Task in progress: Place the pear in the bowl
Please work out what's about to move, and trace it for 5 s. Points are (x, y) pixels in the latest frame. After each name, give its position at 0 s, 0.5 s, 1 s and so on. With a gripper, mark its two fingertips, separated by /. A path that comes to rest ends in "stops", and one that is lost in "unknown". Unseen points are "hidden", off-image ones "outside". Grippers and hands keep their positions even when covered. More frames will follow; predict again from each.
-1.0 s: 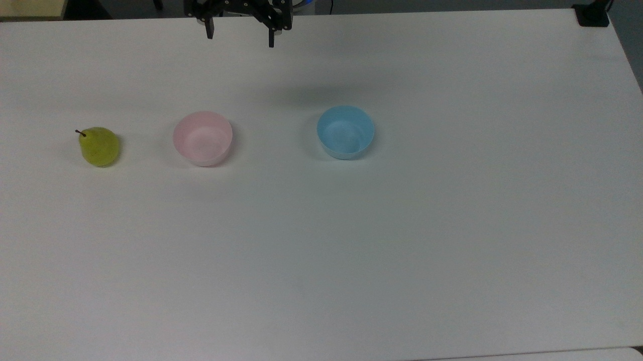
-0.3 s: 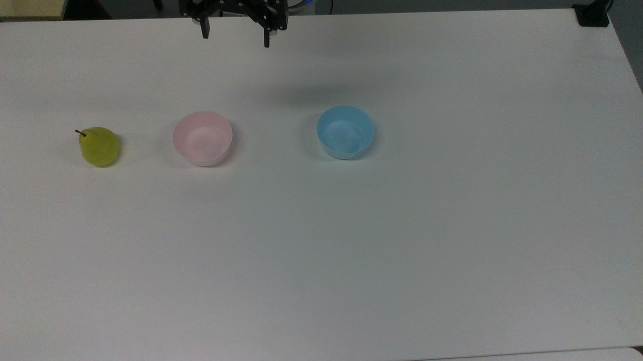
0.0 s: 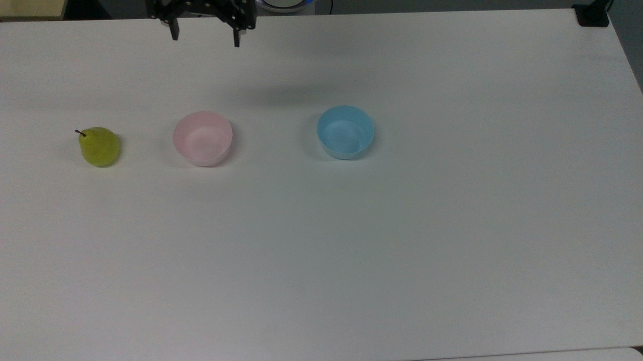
green pear: (99, 146) (99, 146) (99, 146) (99, 146) (99, 146) (97, 148) (112, 136) (185, 127) (202, 134) stops
black gripper: (175, 40)/(237, 47) (106, 69)/(167, 71) (70, 103)/(126, 103) (61, 128)/(113, 127) (72, 145)/(118, 144) (76, 149)/(115, 148) (94, 137)/(134, 138) (166, 127)/(204, 130) (183, 134)/(220, 136) (176, 133)/(222, 137) (181, 106)/(236, 112)

